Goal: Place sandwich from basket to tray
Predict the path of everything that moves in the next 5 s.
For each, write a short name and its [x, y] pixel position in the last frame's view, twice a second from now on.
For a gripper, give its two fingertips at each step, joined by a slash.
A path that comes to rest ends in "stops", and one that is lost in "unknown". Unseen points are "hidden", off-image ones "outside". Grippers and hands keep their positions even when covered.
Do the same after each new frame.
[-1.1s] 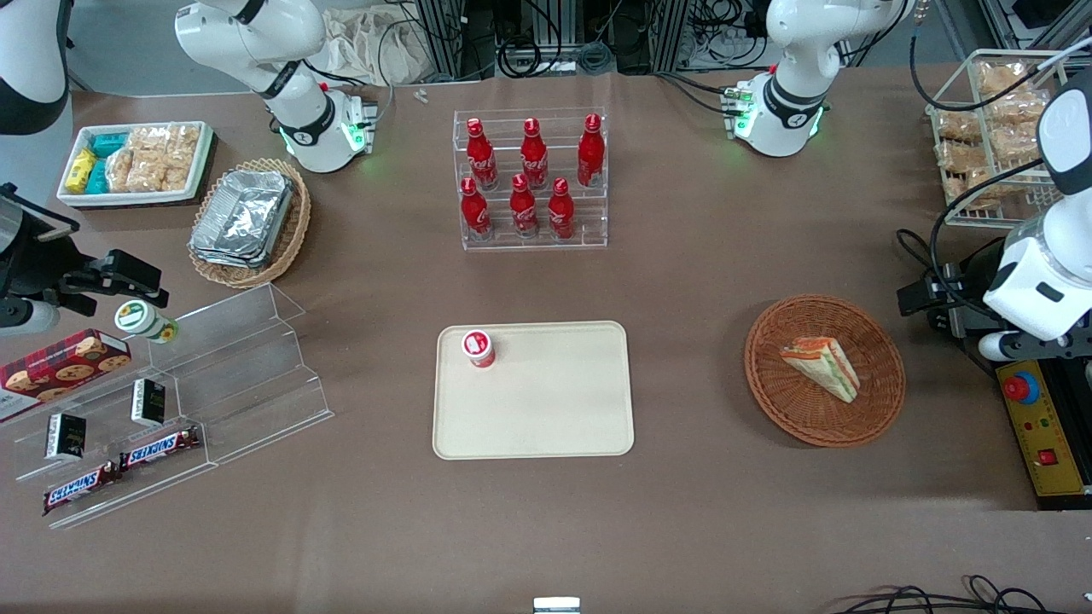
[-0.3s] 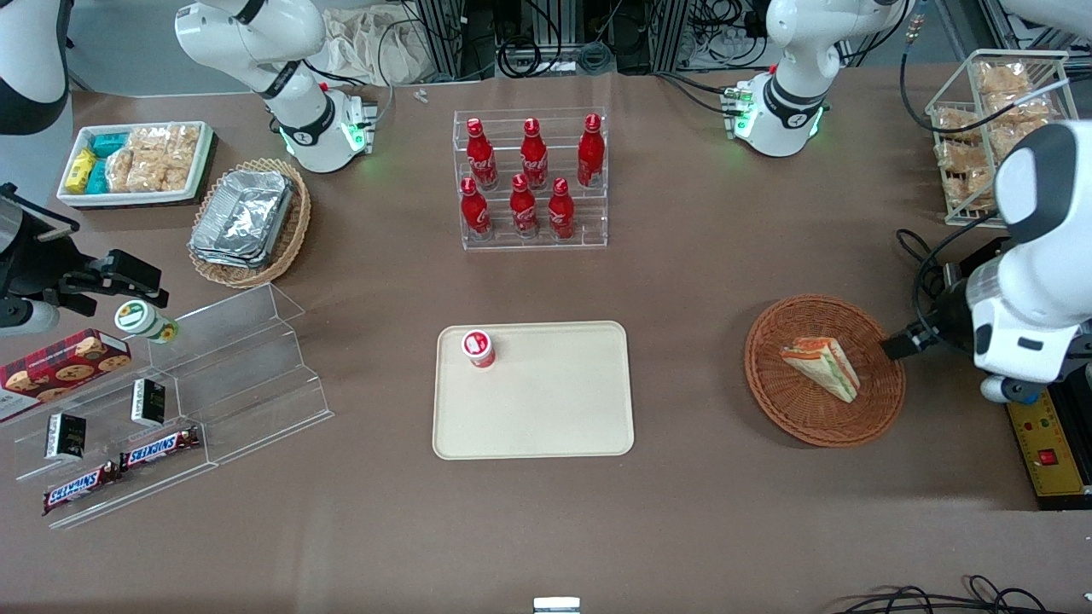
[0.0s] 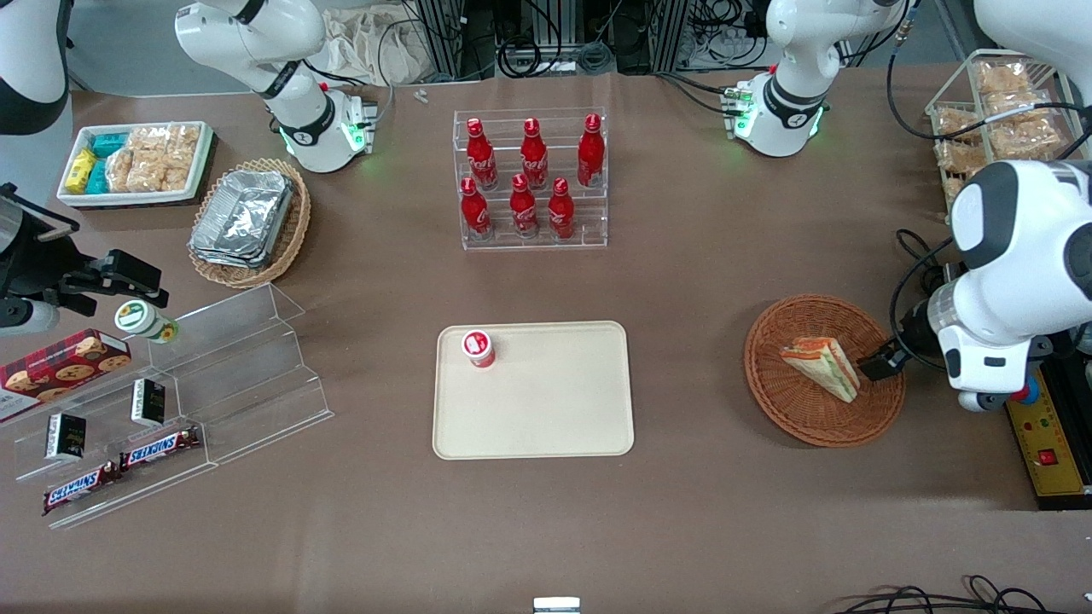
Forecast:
wrapped triangular sandwich: [822, 367] [822, 367] [822, 367] [822, 366] [822, 362] [834, 361] [856, 358] [802, 333] [660, 339] [599, 346] hidden
gripper: [866, 370]/[903, 332] [843, 378]/[863, 334] [832, 379]/[851, 336] [826, 376]/[843, 335] [822, 373]/[835, 341] [828, 370]/[832, 360] [860, 362]/[864, 354] [801, 321]/[810, 317] [657, 326]/[665, 325] [597, 340]/[605, 341] [605, 348]/[612, 349]

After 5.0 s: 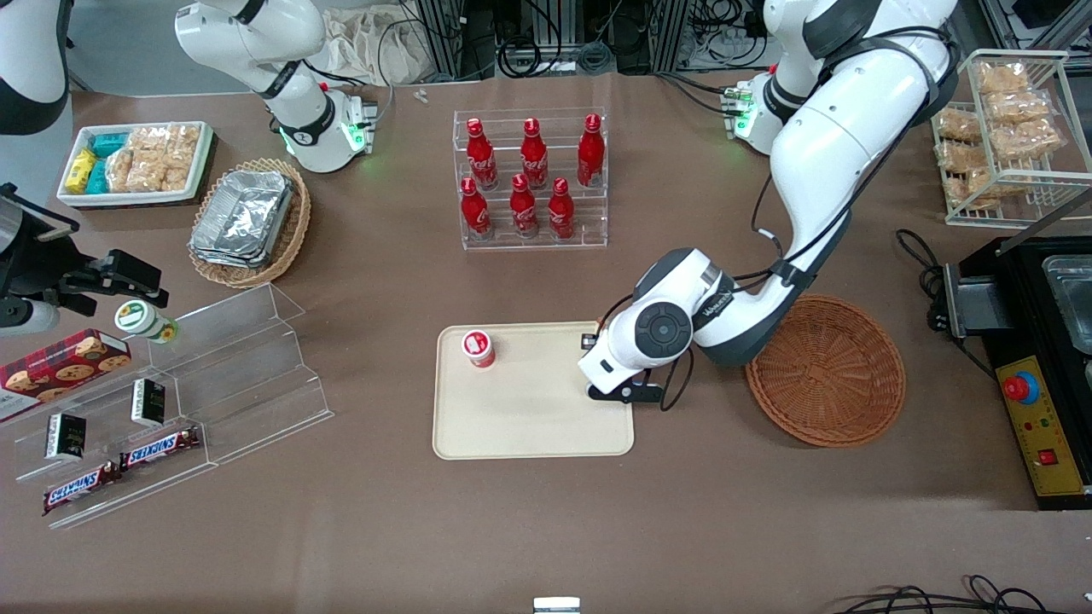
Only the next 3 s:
gripper: [605, 348]/[612, 349] [593, 351]/[620, 351] [587, 355]/[633, 355] [626, 355]/[678, 348] [704, 338]/[761, 323] [771, 339]/[827, 316] [809, 329]/[864, 305]

